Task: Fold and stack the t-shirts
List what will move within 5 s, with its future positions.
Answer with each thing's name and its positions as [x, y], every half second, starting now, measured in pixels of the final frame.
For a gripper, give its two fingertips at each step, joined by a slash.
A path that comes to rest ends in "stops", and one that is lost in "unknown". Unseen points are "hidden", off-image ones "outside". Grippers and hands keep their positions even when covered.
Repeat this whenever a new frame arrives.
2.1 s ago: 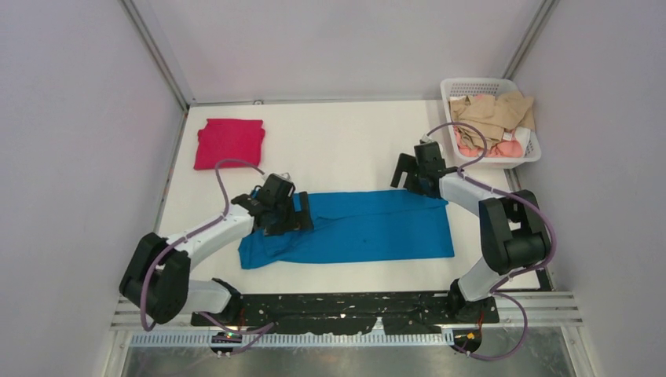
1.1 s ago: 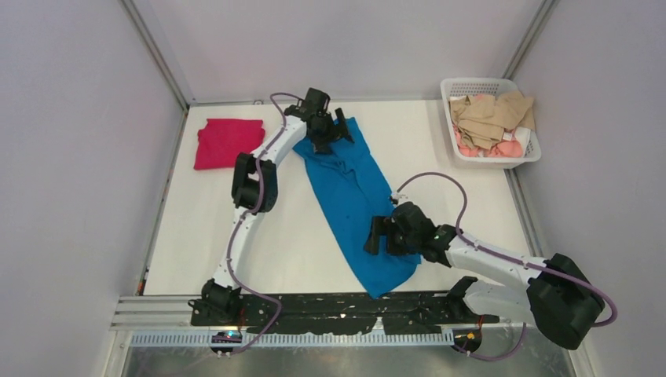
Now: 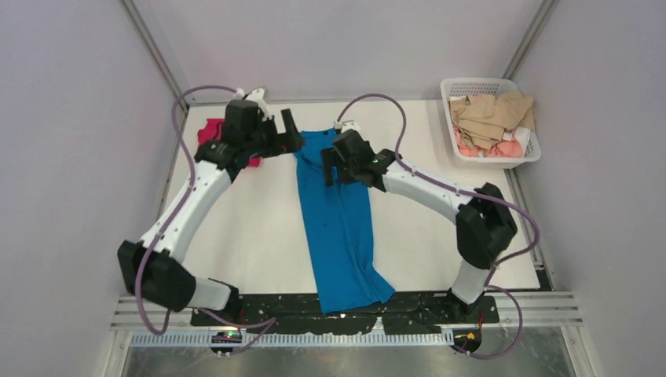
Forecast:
blue t-shirt: [338, 222] [337, 220] [332, 206] [329, 200] [329, 200] [329, 200] [329, 202] [329, 203] [329, 202] [328, 187] [327, 179]
robot's left gripper: [275, 147]/[304, 141] [255, 218]/[282, 209] [257, 214]/[284, 205] [266, 223]/[292, 214] [292, 270]/[310, 268] [307, 279]/[310, 279] [309, 279]/[310, 279] [306, 283]/[307, 283] [304, 284]/[305, 284] [306, 238]/[306, 238] [294, 203]/[294, 203]
robot's right gripper: [328, 178]/[355, 172] [323, 202]/[349, 193] [306, 183]/[332, 179] [303, 170]/[329, 170] [356, 216]/[383, 216] [367, 245]/[395, 245] [375, 269]/[391, 268] [374, 277]/[375, 277] [370, 290]/[371, 290] [360, 226]/[361, 226] [353, 186]/[354, 186]

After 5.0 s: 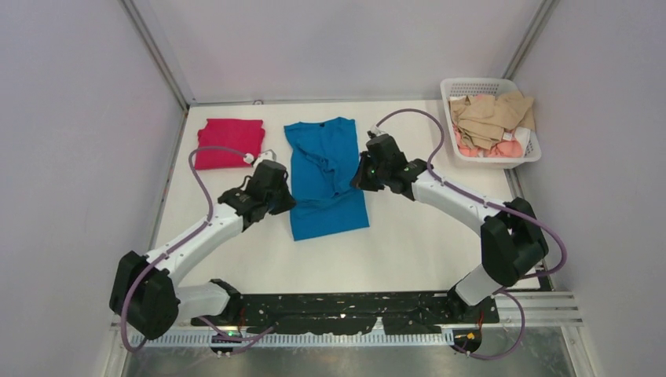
blue t-shirt: [327, 178] [326, 175] [326, 173] [326, 173] [326, 173] [326, 173] [325, 173] [325, 174] [325, 174] [327, 182] [333, 201]
robot's left gripper: [292, 201]/[293, 201] [293, 191]/[294, 191] [292, 187]/[293, 187] [277, 180]/[303, 170] [271, 233]/[297, 223] [266, 238]/[293, 228] [272, 237]/[294, 227] [293, 228]/[295, 228] [298, 227]/[298, 227] [297, 233]/[298, 233] [286, 256]/[287, 256]
robot's right gripper: [352, 184]/[353, 184] [350, 174]/[351, 174] [351, 173]/[352, 173] [343, 164]/[366, 170] [329, 194]/[352, 193] [311, 166]/[334, 166] [345, 179]/[370, 179] [362, 216]/[387, 219] [356, 212]/[371, 217] [362, 223]/[363, 224] [364, 256]/[364, 256]

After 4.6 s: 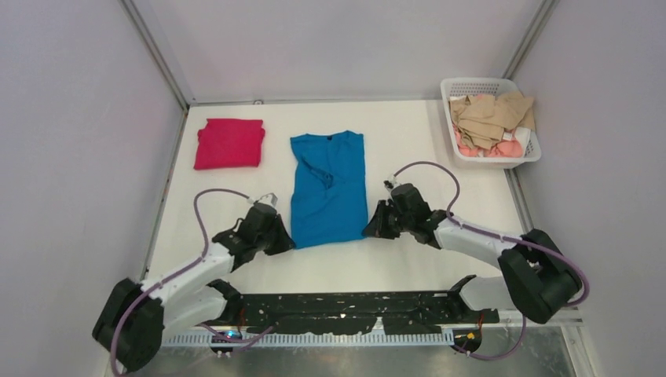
blue t-shirt: [329, 190] [335, 206] [338, 210] [339, 198] [339, 189] [339, 182] stops
robot's left gripper: [293, 244]/[293, 243] [288, 261]/[289, 261] [297, 243]/[297, 243] [298, 188]/[299, 188] [303, 161]/[303, 161] [305, 148]/[305, 148] [305, 147]/[306, 146] [285, 153]/[310, 142] [310, 155]/[331, 143] [303, 162]/[326, 149] [278, 150]/[305, 139]
robot's right gripper: [363, 233]/[364, 233] [367, 261]/[368, 261] [368, 239]/[369, 239] [374, 195]/[375, 195] [375, 166]/[376, 166] [373, 154]/[374, 154] [372, 153]/[375, 154] [367, 132]/[388, 141] [343, 141]/[360, 152] [349, 141]/[366, 153] [380, 134]/[405, 143]

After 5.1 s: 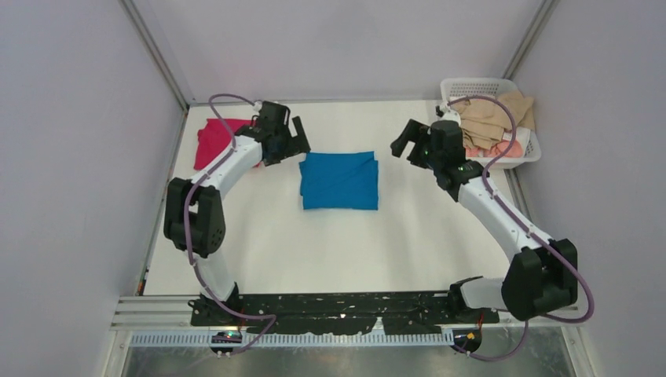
blue t-shirt: [339, 181] [339, 181] [337, 179] [321, 168] [277, 140] [249, 126] [239, 129] [234, 132] [234, 132] [232, 131] [227, 130]
robot's left gripper: [281, 160]/[308, 150] [298, 183]/[319, 174] [317, 177]/[318, 176] [299, 159]/[300, 159] [261, 117]/[263, 118] [239, 101]/[240, 101] [219, 110]/[221, 110] [213, 118]/[215, 118] [218, 118]/[219, 118] [215, 117]/[216, 117] [202, 114]/[203, 114]
robot's right gripper: [392, 145]/[418, 154] [407, 170]/[435, 178] [408, 171]/[436, 179] [410, 171]/[438, 179] [412, 171]/[441, 178] [412, 172]/[441, 179] stops

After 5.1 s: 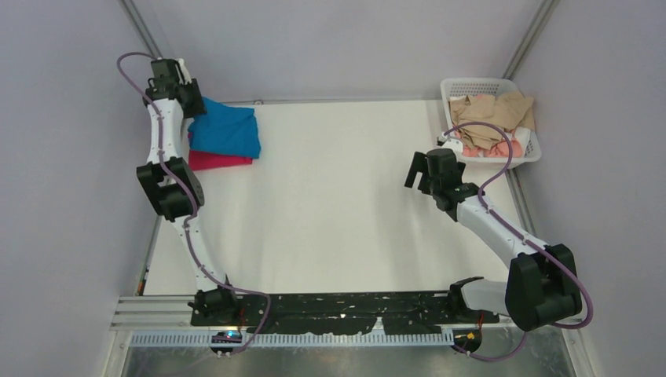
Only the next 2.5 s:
robot's left gripper: [195, 115]/[204, 112] [189, 131]/[214, 118] [221, 135]/[243, 121] [224, 151]/[245, 134] [222, 149]/[246, 134] [245, 212]/[273, 203]
robot's right gripper: [411, 177]/[440, 184] [411, 176]/[440, 183] [410, 176]/[438, 183] [408, 177]/[436, 183] [409, 172]/[438, 179] [422, 185]/[450, 193]

